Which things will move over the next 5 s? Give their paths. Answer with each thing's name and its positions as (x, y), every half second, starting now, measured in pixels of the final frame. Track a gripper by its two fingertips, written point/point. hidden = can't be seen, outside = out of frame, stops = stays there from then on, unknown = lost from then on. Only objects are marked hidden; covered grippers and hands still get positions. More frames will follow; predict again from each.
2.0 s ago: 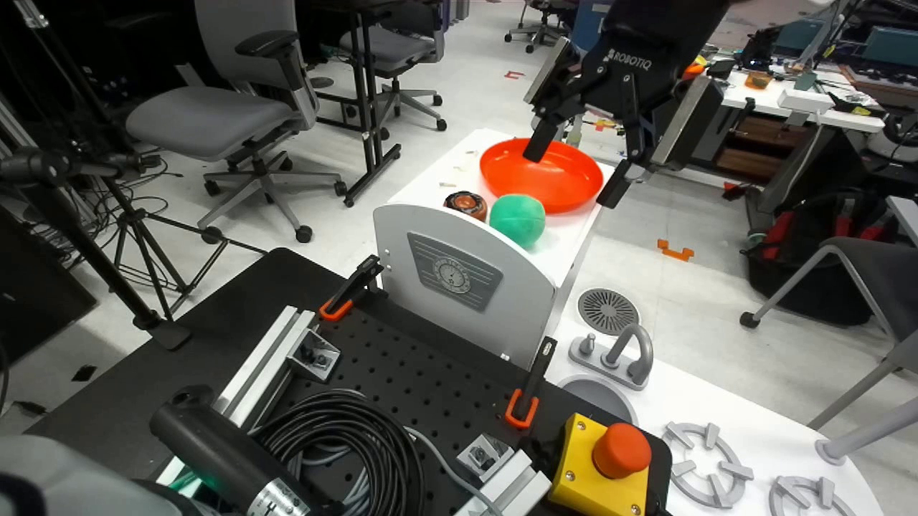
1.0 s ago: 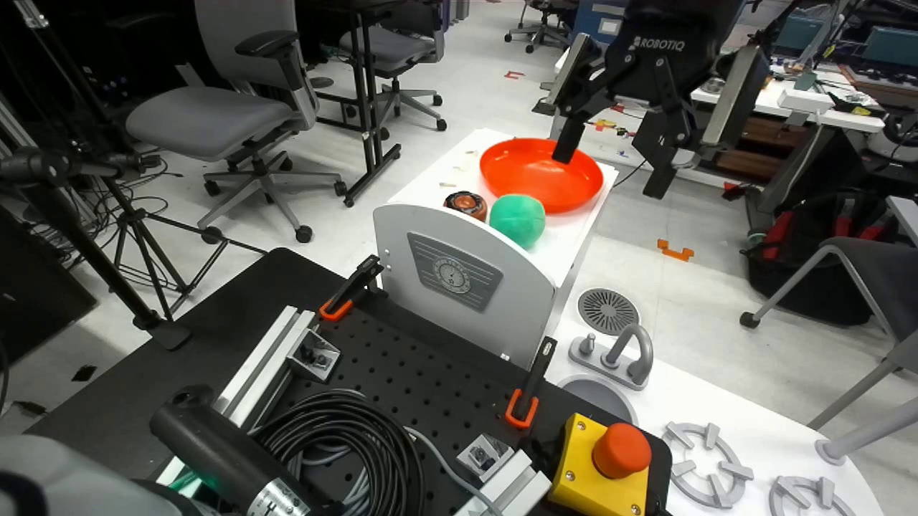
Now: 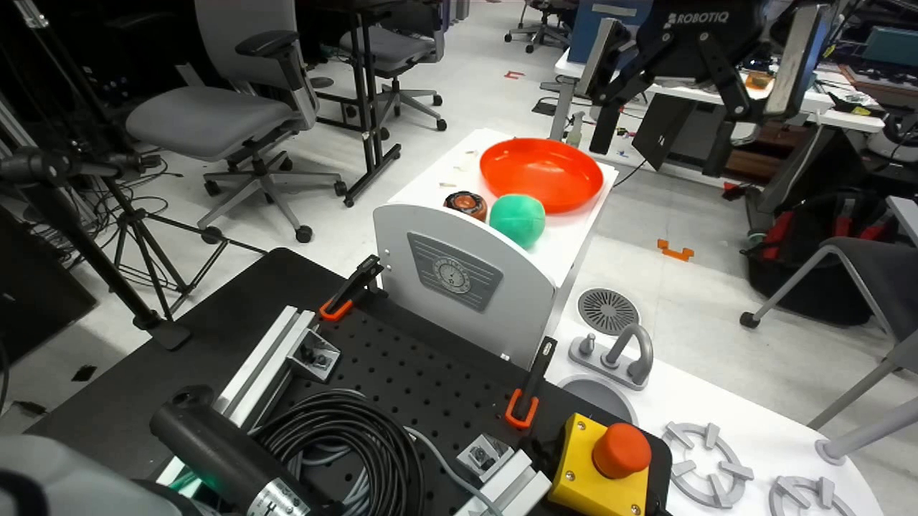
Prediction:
gripper: (706, 175)/(600, 155) (735, 160)/(624, 147) (738, 160)/(621, 148) (781, 157)/(634, 156) (756, 159)/(618, 152) (692, 174)/(578, 150) (690, 184)/(577, 156) (692, 193)/(579, 163) (696, 193)/(578, 162) (707, 184)/(593, 157) (754, 156)/(647, 142)

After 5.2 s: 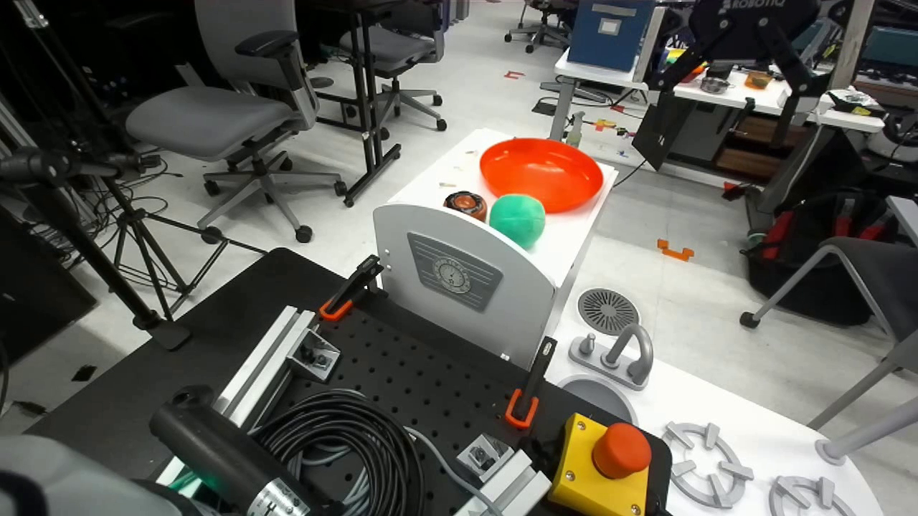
gripper: (771, 144)/(661, 135) (802, 101)/(691, 100) (817, 75)/(702, 86) (832, 100)/(706, 113) (714, 133)/(625, 107) (690, 142)/(607, 109) (682, 148)/(599, 114) (679, 151)/(596, 116) (673, 164)/(592, 129) (663, 184)/(586, 149) (662, 187)/(586, 152)

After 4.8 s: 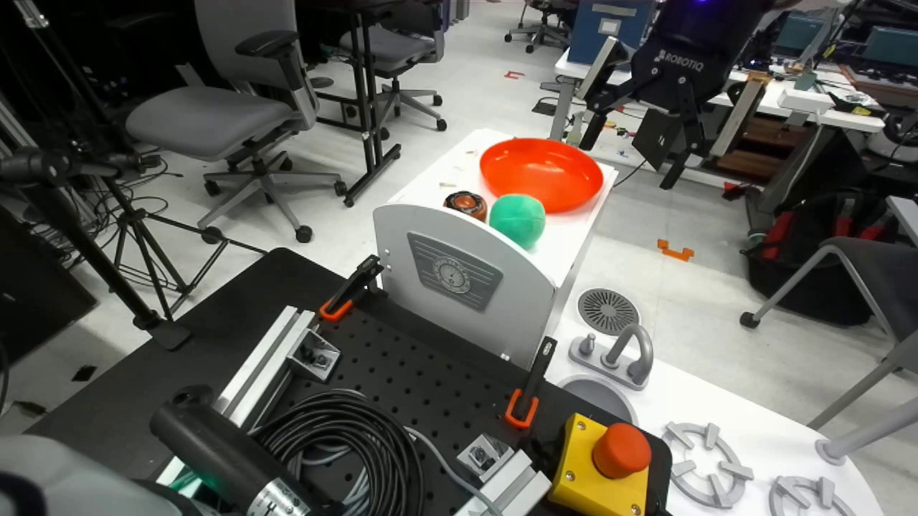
gripper: (660, 188)/(585, 153) (671, 191)/(594, 155) (682, 196)/(604, 159) (670, 191)/(593, 155) (633, 174)/(560, 143) (593, 158)/(524, 131) (571, 153)/(504, 128) (568, 158)/(502, 133) (566, 163)/(501, 138) (561, 176)/(497, 150) (559, 182)/(495, 156)

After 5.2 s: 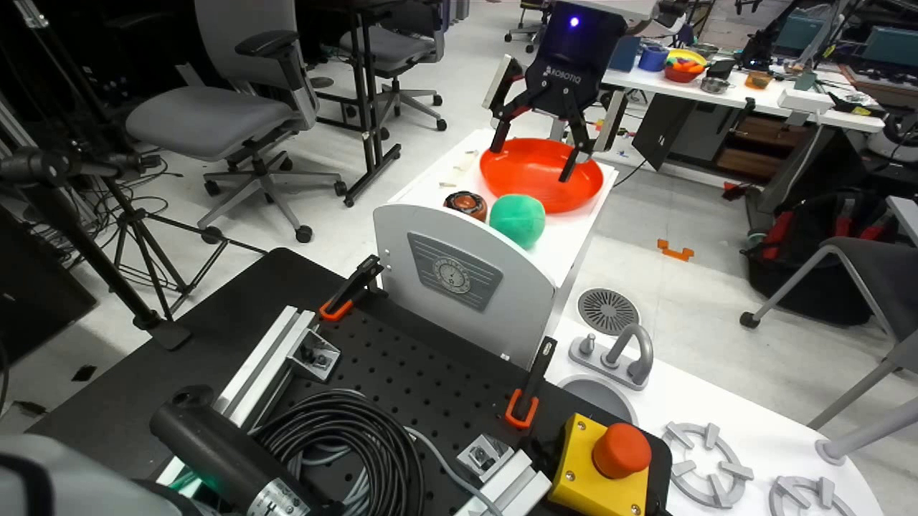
gripper: (559, 182)/(495, 156) (555, 181)/(492, 155) (549, 179)/(487, 154) (546, 185)/(484, 159) (536, 194)/(475, 168) (534, 200)/(473, 173) (552, 225)/(492, 194) (563, 238)/(502, 205) (563, 239)/(502, 206) (568, 240)/(507, 206) (578, 245)/(516, 209)

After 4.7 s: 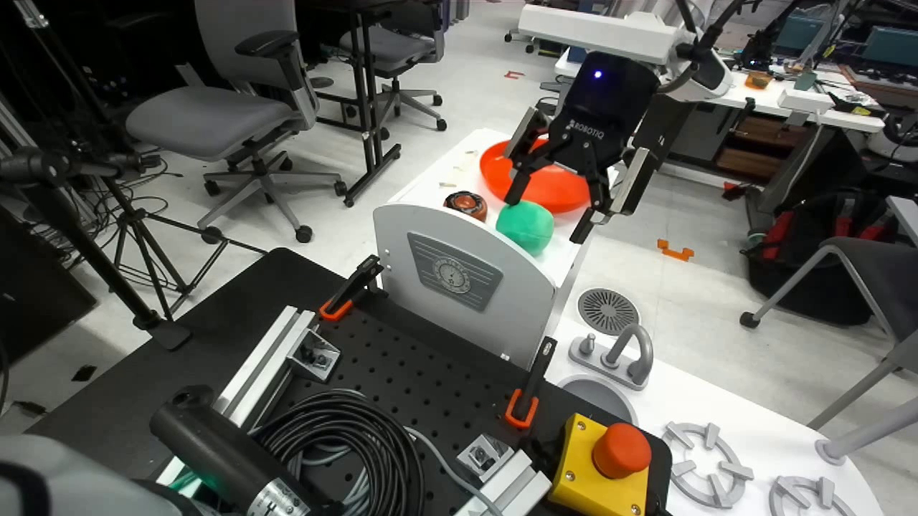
gripper: (572, 242)/(511, 207) (589, 250)/(526, 213) (602, 257)/(538, 218) (608, 263)/(543, 222) (607, 263)/(542, 221) (583, 245)/(520, 209) (570, 231)/(508, 198) (565, 227)/(503, 194) (563, 219)/(502, 188) (556, 208)/(495, 179) (558, 200)/(497, 172)

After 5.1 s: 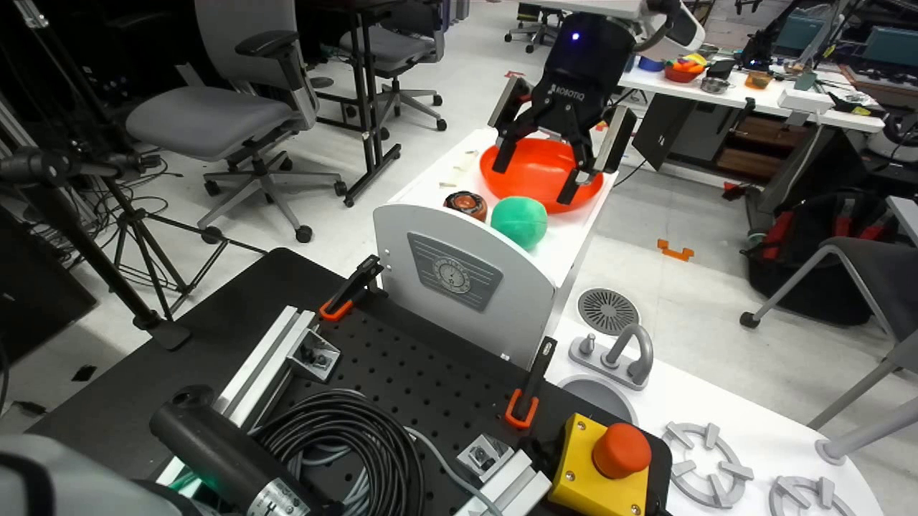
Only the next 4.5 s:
gripper: (559, 203)/(499, 175) (564, 217)/(504, 188) (564, 219)/(504, 189) (552, 216)/(512, 196) (534, 206)/(530, 204) (536, 205)/(530, 202) (556, 210)/(515, 190) (569, 203)/(509, 175) (570, 205)/(510, 177) (571, 215)/(511, 186)

